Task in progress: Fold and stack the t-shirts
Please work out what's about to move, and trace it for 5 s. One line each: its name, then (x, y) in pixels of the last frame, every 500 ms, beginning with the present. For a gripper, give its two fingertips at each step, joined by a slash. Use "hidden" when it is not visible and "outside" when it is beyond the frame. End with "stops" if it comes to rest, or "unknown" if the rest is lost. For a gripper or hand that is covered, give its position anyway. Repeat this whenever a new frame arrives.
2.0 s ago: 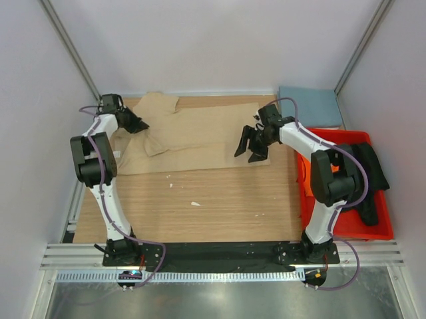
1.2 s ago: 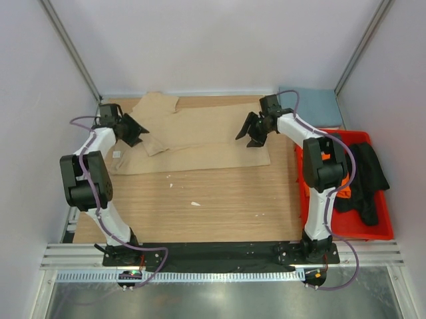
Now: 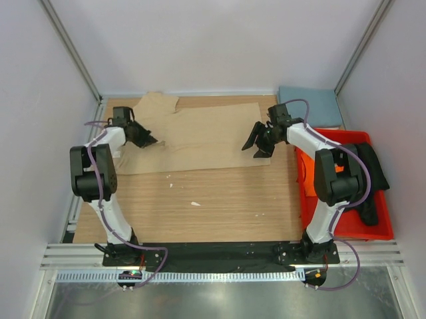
robot's left gripper: (156, 140)/(156, 140) (149, 124)/(159, 114) (134, 153)/(139, 147) (124, 167)/(127, 164) (114, 170)/(119, 163) (111, 169)/(115, 165) (116, 172)/(119, 169) (115, 170)/(119, 166) (112, 163)/(113, 162) (111, 166)/(115, 162) (112, 172)/(119, 166)
robot's right gripper: (243, 149)/(254, 156) (245, 148)/(256, 154) (209, 120)/(219, 123) (173, 127)/(180, 128) (195, 140)/(206, 139) (229, 158)/(241, 158) (231, 156)/(242, 156) (230, 158)/(241, 158) (236, 162)/(240, 162) (239, 160)/(243, 160) (239, 161)/(244, 161)

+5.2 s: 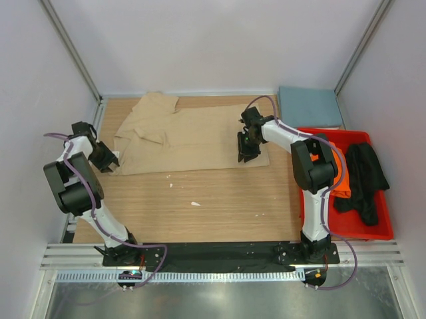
beige t-shirt: (188, 137) (188, 137) (188, 137) (188, 137) (187, 137) (187, 138) (186, 138) (189, 144) (193, 159) stops
robot's left gripper: (113, 170)/(118, 165) (112, 168)/(117, 163) (117, 168)/(120, 164) (115, 165)/(115, 165) (114, 166)/(114, 166) (109, 169)/(112, 166) (135, 160)/(138, 157) (134, 173)/(136, 172) (132, 186)/(140, 180) (134, 159)/(141, 153) (139, 180)/(145, 174)
robot's right gripper: (239, 161)/(244, 161) (239, 161)/(244, 161) (239, 161)/(244, 161) (239, 161)/(244, 161) (240, 161)/(244, 161) (242, 157)/(248, 158) (245, 155)/(254, 155) (253, 163)/(263, 164) (258, 183)/(270, 184) (196, 138)/(205, 139) (172, 152)/(176, 152)

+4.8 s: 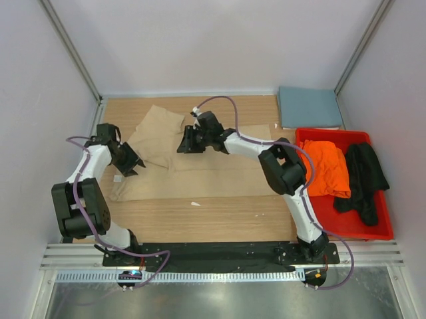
robot's left gripper: (138, 172)/(144, 166) (140, 184)/(145, 178) (139, 184)/(145, 178) (138, 186)/(143, 180) (138, 187)/(142, 182) (138, 186)/(142, 182) (133, 174)/(141, 166) (127, 120)/(135, 116) (134, 129)/(142, 126) (137, 128)/(141, 127) (139, 128)/(142, 127)
robot's right gripper: (179, 151)/(185, 151) (169, 150)/(173, 150) (166, 154)/(169, 154) (168, 156)/(168, 156) (174, 153)/(174, 153) (181, 156)/(181, 156) (220, 146)/(234, 145) (250, 129)/(263, 131) (264, 124)/(275, 128) (263, 126)/(273, 131) (263, 123)/(271, 126)

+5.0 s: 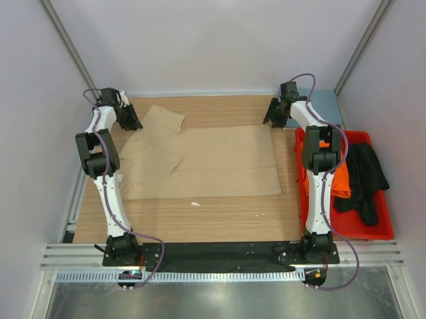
beige t-shirt: (194, 160) (194, 160) (194, 160) (194, 158) (194, 158) (194, 158) (195, 161) (195, 166) (195, 169) stops
robot's left gripper: (139, 128)/(142, 127) (140, 128)/(142, 127) (140, 126)/(140, 126) (138, 122)/(138, 122) (138, 121)/(138, 121) (137, 121)/(137, 121) (132, 130)/(132, 130) (129, 140)/(129, 140) (127, 145)/(127, 145) (127, 150)/(127, 150) (128, 157)/(128, 157)
robot's right gripper: (264, 123)/(271, 126) (264, 123)/(268, 124) (268, 124)/(268, 124) (270, 122)/(270, 122) (270, 120)/(270, 120) (272, 118)/(272, 118) (274, 128)/(274, 128) (278, 144)/(278, 144) (278, 155)/(278, 155) stops

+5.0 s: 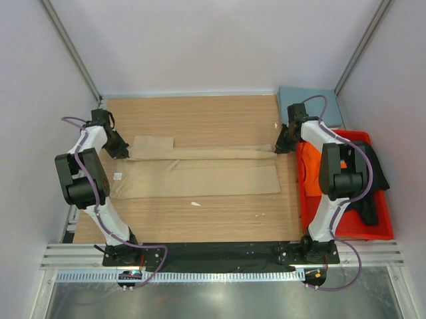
robot's left gripper: (128, 157)/(128, 157) (126, 165)/(128, 163) (140, 143)/(147, 138) (188, 150)/(193, 148) (187, 157)/(191, 155) (186, 170)/(191, 168) (186, 155)/(193, 153) (184, 164)/(192, 162) (135, 138)/(146, 130) (126, 138)/(133, 129) (134, 137)/(140, 131)
robot's right gripper: (277, 152)/(277, 152) (277, 152)/(277, 152) (257, 139)/(265, 142) (236, 140)/(242, 143) (235, 142)/(241, 145) (233, 155)/(239, 157) (247, 148)/(255, 151) (261, 151)/(268, 152) (234, 127)/(245, 130) (184, 139)/(190, 141) (179, 142)/(182, 144)

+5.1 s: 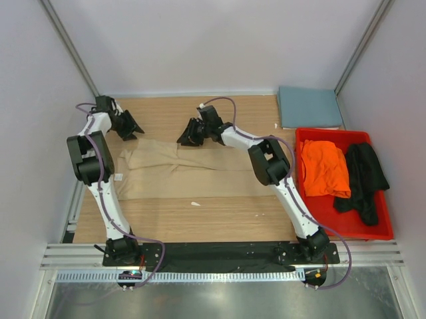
robot's left gripper: (138, 137)/(143, 132) (139, 138)/(143, 135) (142, 136)/(142, 136) (137, 127)/(137, 127) (137, 152)/(137, 152) (132, 169)/(132, 169) (129, 185)/(129, 185) (131, 190)/(131, 190) (132, 187)/(132, 187) (132, 173)/(132, 173) (131, 166)/(131, 166)
robot's right gripper: (177, 143)/(181, 145) (175, 143)/(177, 145) (174, 144)/(174, 144) (172, 142)/(172, 142) (171, 161)/(171, 161) (173, 169)/(173, 169) (172, 185)/(172, 185) (173, 186)/(173, 186) (172, 180)/(172, 180) (173, 170)/(173, 170) (174, 168)/(174, 168)

